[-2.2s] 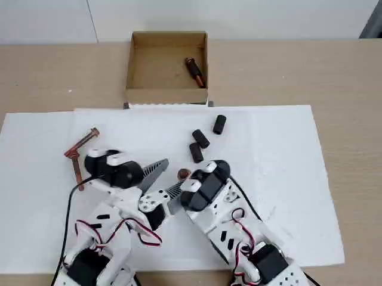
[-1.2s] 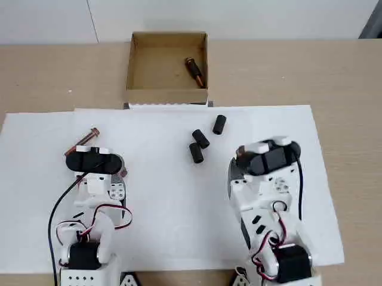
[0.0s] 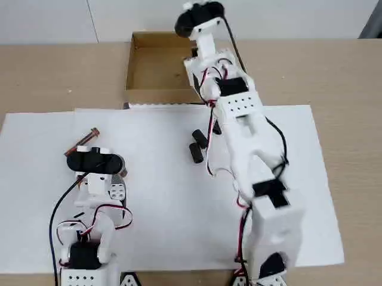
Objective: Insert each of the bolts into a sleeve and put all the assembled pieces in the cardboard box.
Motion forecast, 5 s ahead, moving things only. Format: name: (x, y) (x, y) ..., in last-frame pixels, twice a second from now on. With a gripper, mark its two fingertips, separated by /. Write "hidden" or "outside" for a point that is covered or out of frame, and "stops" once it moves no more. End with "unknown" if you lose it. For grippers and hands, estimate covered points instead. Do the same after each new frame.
copper bolt: (198, 61) hidden hidden hidden (188, 78) stops
black sleeve: (197, 58) hidden hidden hidden (187, 77) stops
left gripper: (115, 155)/(119, 156) (115, 155)/(119, 156) (115, 155)/(119, 156) (115, 155)/(119, 156) (115, 155)/(119, 156) (115, 155)/(119, 156) (115, 155)/(119, 156) (115, 155)/(119, 156) (115, 155)/(119, 156) (106, 156)/(111, 157) (91, 157)/(96, 159)
right gripper: (192, 61)/(203, 57) (181, 71)/(192, 65) (180, 77)/(193, 70) (188, 86)/(205, 80) (206, 109)/(223, 109) (208, 116)/(226, 119) (210, 120)/(226, 123) (211, 121)/(223, 123) (223, 110)/(236, 111) (240, 125)/(253, 126) (254, 161)/(267, 162)

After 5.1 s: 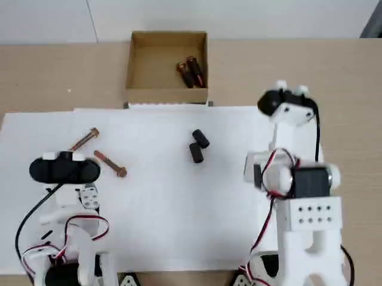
copper bolt: (82, 142) (82, 142) (82, 142) (82, 142) (82, 142) (82, 142) (82, 141) (80, 129) (82, 122) (83, 139) hidden
black sleeve: hidden (263, 184) (266, 182) (265, 180) (265, 178) (265, 178) (265, 178) (266, 176) (257, 176) (246, 177) (242, 179)
left gripper: (87, 158)/(92, 159) (69, 151)/(75, 153) (73, 133)/(84, 138) (74, 127)/(87, 139) (75, 128)/(87, 141) (80, 134)/(91, 147) (84, 134)/(90, 142) (83, 121)/(89, 128) (86, 112)/(92, 118) (85, 127)/(93, 132) (87, 137)/(95, 139)
right gripper: (258, 170)/(270, 172) (257, 183)/(270, 185) (260, 181)/(272, 183) (258, 179)/(271, 181) (258, 178)/(271, 180) (258, 178)/(271, 180) (258, 178)/(271, 180) (259, 176)/(272, 178) (250, 177)/(263, 177) (238, 179)/(252, 176) (233, 177)/(248, 175)

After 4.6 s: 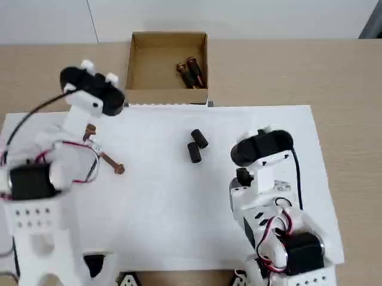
copper bolt: (83, 145) hidden (114, 159) (137, 158) (160, 156) (158, 153) (161, 154) (168, 161) (173, 170) (181, 172) (184, 175)
black sleeve: (245, 178) (242, 179) (211, 177) (197, 178) (183, 180) (179, 177) (178, 176) (179, 176) (179, 177) (180, 172) (182, 172)
left gripper: (84, 132)/(92, 136) (88, 138)/(96, 140) (107, 147)/(117, 148) (128, 147)/(139, 147) (149, 147)/(161, 145) (147, 145)/(159, 141) (149, 146)/(162, 143) (157, 152)/(169, 149) (162, 161)/(174, 158) (167, 165)/(179, 168) (156, 152)/(183, 160)
right gripper: (236, 179)/(251, 176) (232, 176)/(247, 175) (203, 176)/(216, 171) (190, 179)/(202, 173) (177, 182)/(188, 174) (172, 180)/(184, 172) (171, 177)/(183, 168) (171, 176)/(183, 166) (172, 178)/(182, 168) (174, 175)/(185, 165) (176, 174)/(187, 163)

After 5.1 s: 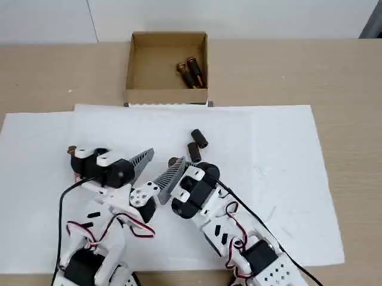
copper bolt: (184, 175) (209, 173) (213, 159) (192, 102) (175, 63) (177, 68) (178, 73) stops
black sleeve: (183, 173) hidden hidden (190, 99) (173, 60) (175, 67) (178, 74) (178, 75) (178, 75) hidden hidden
left gripper: (153, 149)/(184, 157) (110, 136)/(116, 138) (102, 150)/(107, 151) stops
right gripper: (176, 174)/(187, 163) (201, 173)/(213, 166) (204, 157)/(217, 152) (183, 103)/(196, 97) (168, 64)/(179, 58) (169, 69)/(182, 62) (170, 75)/(186, 67) (177, 105)/(194, 99) (184, 133)/(202, 129) (185, 148)/(203, 144) (185, 152)/(199, 148)

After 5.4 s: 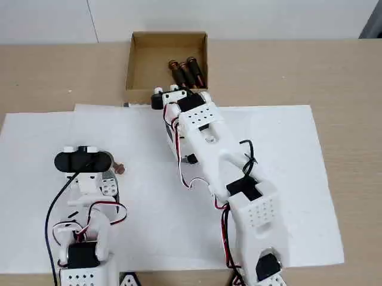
copper bolt: hidden hidden hidden hidden (75, 165) (75, 165) (75, 165) (74, 165) (73, 163) (74, 150) (75, 144)
black sleeve: (191, 154) (189, 144) hidden hidden (238, 175) (239, 179) (240, 179) (239, 177) (239, 177) (242, 178) (246, 179)
left gripper: (103, 151)/(109, 152) (103, 151)/(109, 152) (94, 147)/(99, 149) (65, 143)/(73, 143) (60, 145)/(74, 145) (59, 148)/(76, 146) (61, 154)/(78, 152) (66, 156)/(79, 155) (68, 153)/(78, 152) (70, 138)/(79, 138) (71, 130)/(81, 130)
right gripper: (184, 156)/(196, 151) (182, 145)/(194, 141) (193, 146)/(205, 142) (219, 163)/(232, 161) (230, 176)/(243, 173) (232, 182)/(246, 180) (232, 183)/(246, 180) (232, 181)/(246, 179) (233, 181)/(246, 179) (235, 182)/(249, 180) (238, 183)/(252, 179)

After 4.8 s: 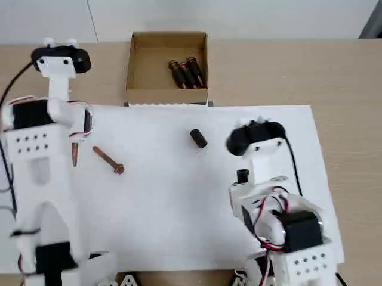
copper bolt: (75, 142) (83, 150) (97, 159) (113, 160) (144, 154) (161, 158) (163, 155) (167, 160) (169, 163) (172, 167) (184, 182)
black sleeve: (244, 179) (246, 181) (235, 182) (211, 180) (182, 180) (181, 181) (186, 179) stops
left gripper: (70, 129)/(80, 129) (80, 134)/(90, 135) (92, 143)/(102, 142) (103, 148)/(113, 143) (131, 144)/(143, 139) (149, 148)/(161, 142) (149, 145)/(162, 139) (153, 149)/(166, 144) (157, 152)/(169, 147) (160, 156)/(172, 152) (171, 172)/(183, 169)
right gripper: (236, 183)/(250, 180) (237, 183)/(252, 179) (226, 182)/(241, 178) (203, 183)/(216, 176) (177, 185)/(189, 178) (175, 186)/(187, 178) (180, 184)/(192, 176) stops

